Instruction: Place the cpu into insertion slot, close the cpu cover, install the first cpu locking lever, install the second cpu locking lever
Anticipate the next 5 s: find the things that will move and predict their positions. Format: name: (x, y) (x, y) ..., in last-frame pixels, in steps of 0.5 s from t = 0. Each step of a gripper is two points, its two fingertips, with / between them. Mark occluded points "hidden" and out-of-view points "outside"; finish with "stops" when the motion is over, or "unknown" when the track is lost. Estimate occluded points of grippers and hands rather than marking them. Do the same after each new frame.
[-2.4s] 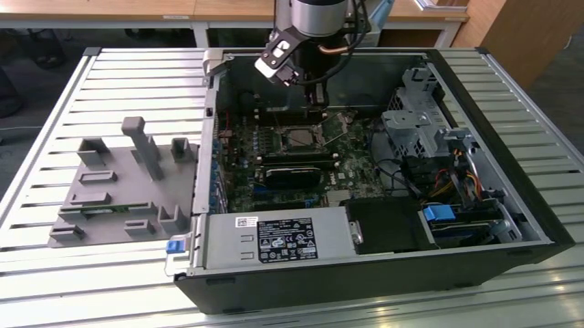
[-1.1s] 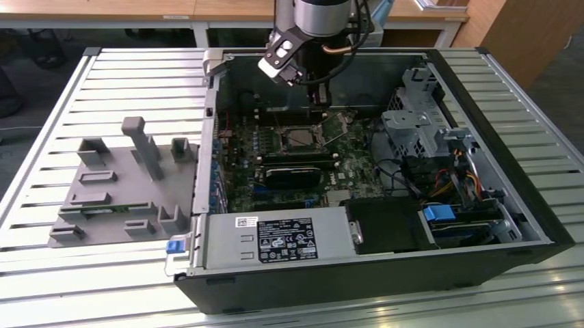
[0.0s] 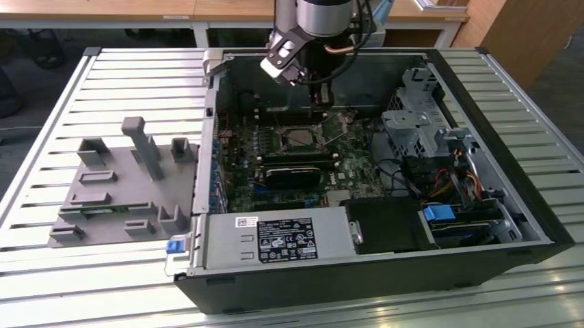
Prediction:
gripper: (316, 124)/(315, 124) (316, 124)/(316, 124) (317, 124)/(317, 124) (318, 124)/(318, 124) (319, 124)/(318, 124) (321, 124)/(321, 124) (324, 124)/(324, 124) (326, 124)/(326, 123) (328, 124)/(328, 123) stops

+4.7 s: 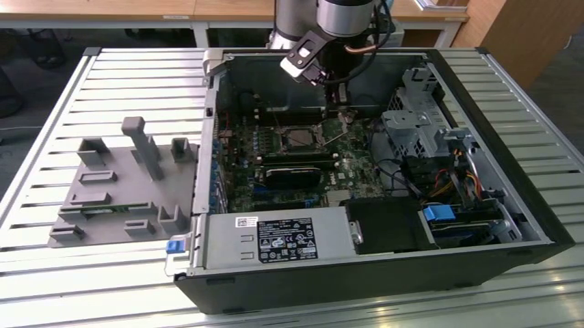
gripper: (330, 124)/(330, 123) (332, 123)/(332, 123) (334, 123)/(334, 123) (339, 123)/(339, 123) (343, 123)/(342, 123) (345, 123)/(345, 123) (348, 123)/(348, 123) stops

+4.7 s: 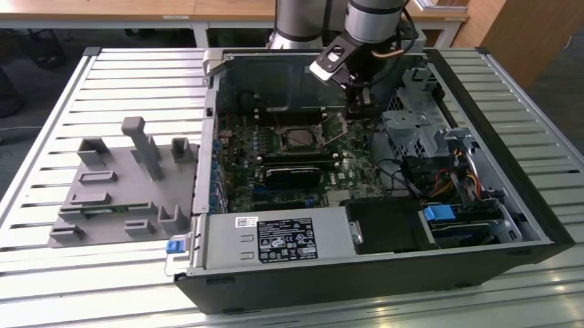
metal CPU socket cover: (333, 128) (333, 128) (333, 128) (333, 128) (333, 128) (332, 128) (330, 127) (327, 126) (323, 125) (320, 125) (315, 126)
gripper: (349, 124)/(349, 124) (351, 124)/(351, 124) (353, 124)/(353, 124) (354, 126)/(354, 125) (353, 128)/(353, 128) (350, 128)/(349, 128) (344, 129)/(344, 128) (337, 129)/(337, 129) (331, 129)/(331, 129) (328, 130)/(328, 130) (325, 130)/(325, 130)

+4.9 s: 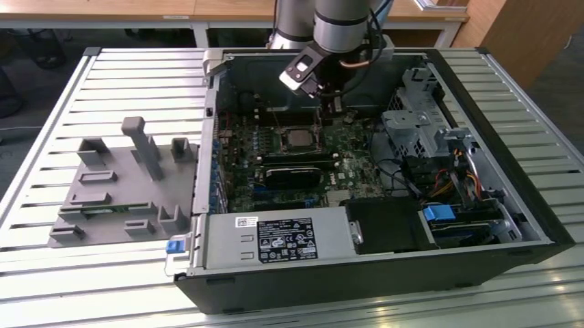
metal CPU socket cover: (318, 125) (307, 133) (300, 138) stops
gripper: (325, 130)/(325, 130) (323, 131)/(323, 131) (318, 132)/(318, 132) (314, 133)/(314, 133) (310, 133)/(310, 133) (306, 133)/(306, 133) (303, 133)/(303, 133) (301, 133)/(301, 133) (301, 133)/(301, 133) (301, 130)/(301, 129) (299, 126)/(299, 126)

